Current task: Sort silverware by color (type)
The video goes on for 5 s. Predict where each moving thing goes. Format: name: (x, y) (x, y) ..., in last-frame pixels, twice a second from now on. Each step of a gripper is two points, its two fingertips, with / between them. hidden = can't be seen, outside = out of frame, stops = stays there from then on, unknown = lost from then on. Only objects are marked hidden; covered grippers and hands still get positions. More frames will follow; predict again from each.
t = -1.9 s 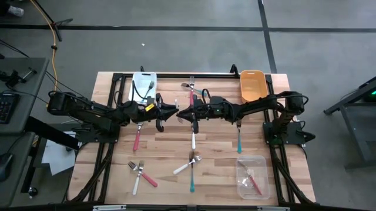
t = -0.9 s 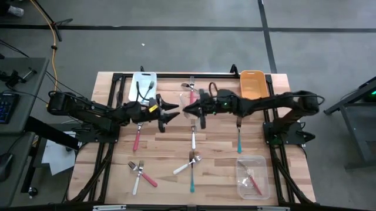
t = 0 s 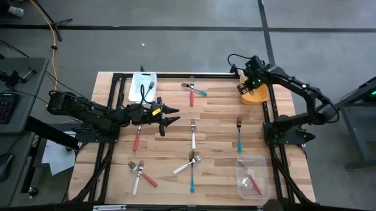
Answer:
white-handled fork: (245, 81) (248, 84) (249, 86) (249, 87) (250, 89) (250, 90) stops
robot's left gripper: (180, 111)/(180, 117) (180, 112)/(180, 118) (180, 113)/(180, 119) (180, 113)/(180, 119) (180, 114)/(180, 120) (180, 114)/(180, 120) (179, 113)/(180, 119) (176, 115)/(176, 117) (164, 112)/(164, 113) (160, 112)/(160, 112) (158, 115)/(158, 115)
robot's right gripper: (247, 87)/(247, 87) (250, 89)/(251, 88) (250, 89)/(251, 89) (252, 90)/(252, 90) (253, 91)/(253, 91) (252, 93)/(253, 92) (250, 93)/(253, 91) (249, 84)/(249, 84) (223, 82)/(223, 82) (202, 87)/(202, 87) (188, 105)/(188, 105)

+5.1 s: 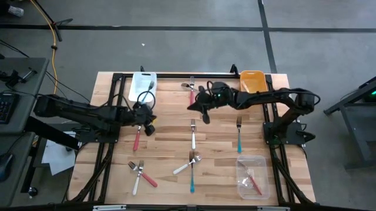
teal-handled fork: (194, 89) (194, 89) (194, 89) (194, 89) (194, 89) (194, 90) (186, 86) (179, 89) (172, 99) (166, 109) (164, 114)
robot's left gripper: (156, 117)/(156, 117) (157, 122)/(157, 122) (163, 124)/(163, 124) (163, 124)/(163, 124) (163, 125)/(163, 125) (163, 125)/(163, 125) (163, 125)/(163, 125) (163, 125)/(163, 125) (164, 121)/(164, 123) (162, 111)/(164, 117) (163, 109)/(164, 115)
robot's right gripper: (187, 109)/(187, 109) (188, 116)/(188, 116) (196, 94)/(198, 90) (196, 92)/(197, 88) (198, 93)/(199, 90) (198, 92)/(198, 91) (191, 87)/(192, 87) (181, 91)/(181, 91) (174, 103)/(174, 102) (168, 111)/(168, 110) (166, 117)/(166, 117)

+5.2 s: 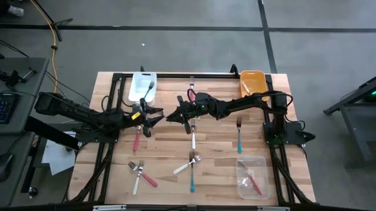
teal-handled fork: (164, 116) (164, 116) (164, 116) (164, 117) (148, 97) (146, 94) (144, 92) stops
robot's left gripper: (163, 110)/(164, 117) (164, 112)/(165, 119) (166, 111)/(167, 115) (169, 114)/(170, 114) (161, 93)/(161, 93) (150, 82)/(150, 82) (147, 87)/(147, 87) (146, 84)/(147, 85) (148, 79)/(149, 80) (158, 91)/(159, 91) (160, 95)/(160, 95)
robot's right gripper: (166, 118)/(166, 118) (166, 118)/(166, 117) (166, 119)/(166, 118) (166, 119)/(166, 116) (170, 113)/(170, 110) (171, 110)/(171, 110) (171, 110)/(171, 110) (171, 110)/(171, 110) (171, 110)/(171, 110) (170, 112)/(170, 112) (172, 117)/(172, 117)

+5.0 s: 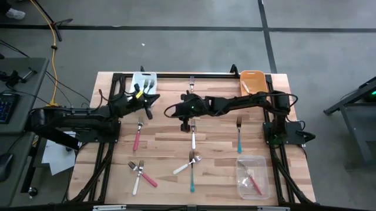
white-handled fork: (187, 165) (187, 165) (187, 165) (187, 165) (187, 165) (188, 163) (189, 159) (191, 150) (202, 113) (222, 103) (242, 92)
robot's right gripper: (172, 116)/(172, 116) (177, 128)/(177, 124) (189, 147)/(189, 144) (193, 159)/(191, 152) (190, 162)/(188, 157) (192, 164)/(190, 160) (193, 161)/(192, 160) (195, 152)/(195, 151) (225, 107)/(225, 107) (249, 88)/(249, 88) (252, 87)/(253, 87)

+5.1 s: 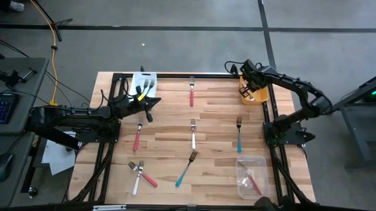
robot's left gripper: (161, 99)/(161, 99) (161, 99)/(161, 99) (161, 99)/(161, 99) (161, 99)/(161, 99) (162, 104)/(162, 104) (164, 115)/(164, 115) (159, 128)/(159, 128) (152, 152)/(152, 153) (143, 165)/(142, 171) (139, 168)/(137, 173) (135, 169)/(135, 171)
robot's right gripper: (253, 88)/(253, 88) (252, 90)/(252, 90) (251, 91)/(253, 89) (246, 81)/(247, 81) (217, 74)/(217, 74) (191, 85)/(191, 85) (188, 88)/(188, 88) (188, 89)/(188, 89) stops

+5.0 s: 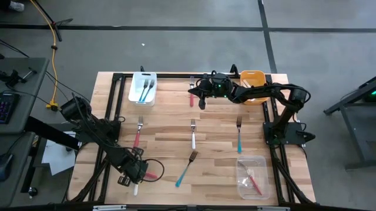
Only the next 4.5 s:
pink-handled fork: (141, 172) (145, 168) (153, 160) (164, 147) (169, 137) (170, 136) (170, 137) (177, 140) (199, 148) hidden
robot's left gripper: (135, 169)/(135, 171) (140, 166)/(140, 167) (151, 161)/(151, 161) (162, 152)/(162, 152) (168, 140)/(168, 140) (169, 140)/(169, 140) (169, 140)/(169, 140) (169, 138)/(169, 140) (177, 125)/(177, 129) (180, 126)/(179, 131)
robot's right gripper: (188, 91)/(188, 91) (188, 93)/(188, 93) (186, 111)/(186, 110) (186, 133)/(186, 126) (188, 132)/(188, 125) (182, 131)/(180, 125) (178, 129)/(177, 127) (183, 131)/(182, 130) (207, 139)/(207, 138) (234, 160)/(235, 159)

